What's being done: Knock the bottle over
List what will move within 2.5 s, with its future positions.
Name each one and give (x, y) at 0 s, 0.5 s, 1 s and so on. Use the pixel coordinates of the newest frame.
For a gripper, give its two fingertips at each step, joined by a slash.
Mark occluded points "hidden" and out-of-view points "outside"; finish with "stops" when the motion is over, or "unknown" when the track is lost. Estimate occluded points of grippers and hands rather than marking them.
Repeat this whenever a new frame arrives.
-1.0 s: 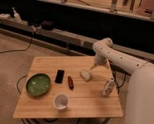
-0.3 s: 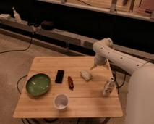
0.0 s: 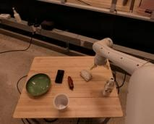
white robot gripper: (90, 69)/(108, 69) (90, 69)/(108, 69) (90, 69)/(108, 69) (92, 68)/(109, 68) (107, 68)/(112, 71) (114, 75)/(118, 82)

